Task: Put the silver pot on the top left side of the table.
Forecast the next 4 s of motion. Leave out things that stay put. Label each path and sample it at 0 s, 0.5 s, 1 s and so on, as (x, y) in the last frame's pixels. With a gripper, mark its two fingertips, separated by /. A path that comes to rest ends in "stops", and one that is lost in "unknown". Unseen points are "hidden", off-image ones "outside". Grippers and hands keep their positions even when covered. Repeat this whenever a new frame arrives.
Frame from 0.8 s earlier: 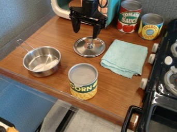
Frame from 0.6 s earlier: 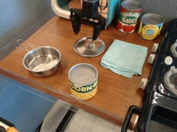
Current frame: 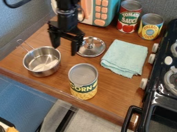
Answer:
silver pot with wire handle: (41, 61) (41, 61) (41, 60) (35, 63) (42, 56) (53, 45) (64, 34) (63, 34) (62, 33)
black robot gripper: (55, 48)/(73, 55) (41, 62)/(58, 71) (40, 68)/(51, 75) (43, 70)/(48, 74) (52, 60)/(55, 63) (63, 47)/(66, 50) (74, 35)/(77, 37) (73, 37)/(76, 40) (72, 38)/(76, 42)

